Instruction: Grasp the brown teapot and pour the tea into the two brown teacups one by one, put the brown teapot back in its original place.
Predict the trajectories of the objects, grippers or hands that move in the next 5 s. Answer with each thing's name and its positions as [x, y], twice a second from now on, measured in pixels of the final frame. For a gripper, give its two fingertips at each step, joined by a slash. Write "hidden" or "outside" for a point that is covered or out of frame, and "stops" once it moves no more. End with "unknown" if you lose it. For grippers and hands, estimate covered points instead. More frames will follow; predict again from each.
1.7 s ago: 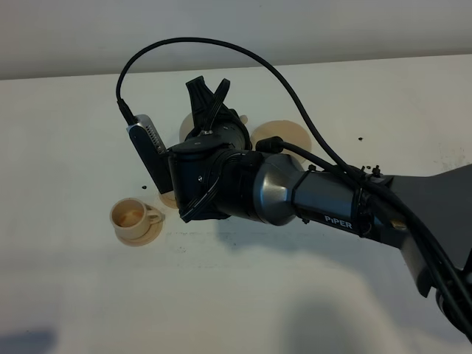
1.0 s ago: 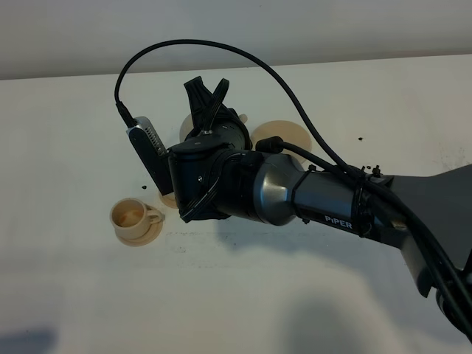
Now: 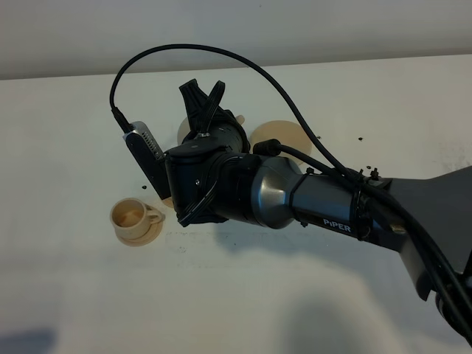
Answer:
brown teapot: [206, 138] [205, 140] [205, 142] [202, 142] [196, 138] [188, 172] [207, 190] [218, 195] [214, 199] [188, 201] [193, 203]
black robot gripper: [227, 138]/[228, 127] [227, 140]/[228, 129] [227, 142]/[228, 131] [225, 146]/[228, 135] [223, 150]/[227, 139] [215, 186]/[221, 177] [235, 202]/[240, 194] [245, 207]/[250, 199] [242, 210]/[246, 202] [218, 211]/[221, 202] [221, 212]/[224, 201]

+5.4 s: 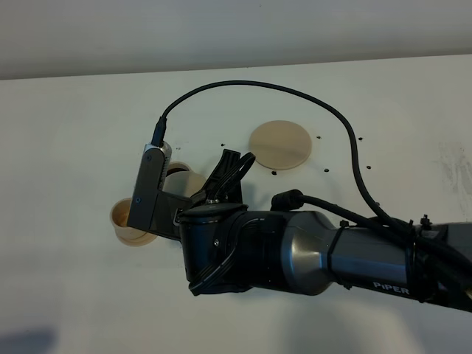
brown teapot: [186, 201] [176, 184] [172, 177] [174, 180] [175, 181] [170, 177] [166, 174] [162, 173] [156, 173] [151, 171] [148, 168]
black robot gripper: [215, 207]/[218, 197] [205, 191]/[208, 181] [201, 185]/[203, 174] [203, 188]/[204, 178] [204, 189]/[205, 178] [200, 184]/[200, 174] [196, 181]/[195, 171] [192, 178]/[190, 168] [187, 175]/[183, 165] [182, 171]/[178, 161] [180, 166]/[174, 156]

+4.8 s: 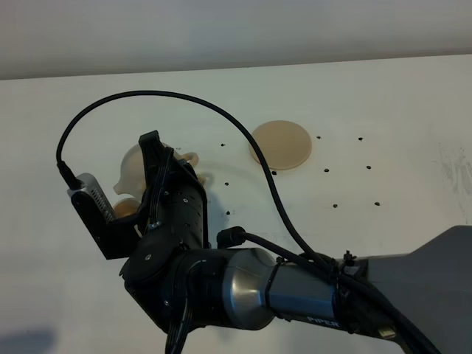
brown teapot: [149, 169] [146, 165] [145, 164] [145, 163] [143, 162] [142, 161] [141, 161] [140, 163] [141, 161] [141, 160] [139, 156]
black robot gripper: [181, 167]/[176, 158] [178, 163]/[172, 154] [176, 160]/[170, 152] [175, 159]/[169, 150] [174, 156]/[167, 148] [172, 154]/[165, 147] [171, 153]/[163, 147] [169, 155]/[161, 149] [170, 152]/[162, 146] [170, 150]/[161, 144] [169, 148]/[161, 143]

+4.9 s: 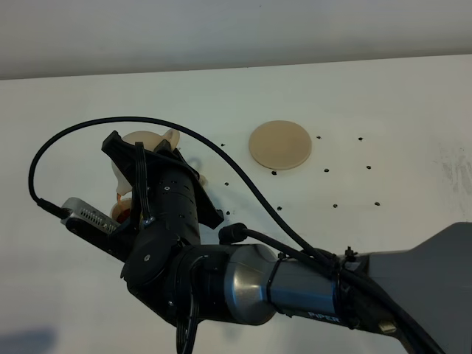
brown teapot: [139, 156] [139, 156] [139, 155] [138, 153] [138, 153] [138, 153] [139, 164] [143, 187] [148, 212] [155, 233] [194, 188]
black robot gripper: [169, 148]/[161, 143] [168, 146]/[160, 141] [167, 145]/[159, 139] [166, 143]/[158, 138] [166, 142]/[158, 137] [166, 142]/[158, 137] [168, 156]/[162, 149] [173, 184]/[170, 176] [178, 214]/[178, 206] [184, 241]/[188, 232] [221, 199]/[227, 191]

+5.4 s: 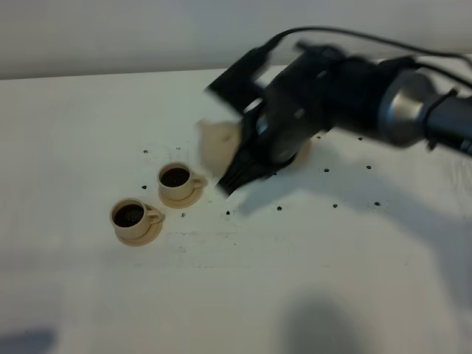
brown teapot: [228, 148] [272, 136] [274, 133] [275, 135] [276, 138] stops
black robot gripper: [254, 162]/[260, 155] [293, 156]/[299, 150] [293, 155]/[300, 149] [291, 157]/[299, 151] [290, 161]/[298, 155] [288, 164]/[309, 154] outside outside outside outside outside

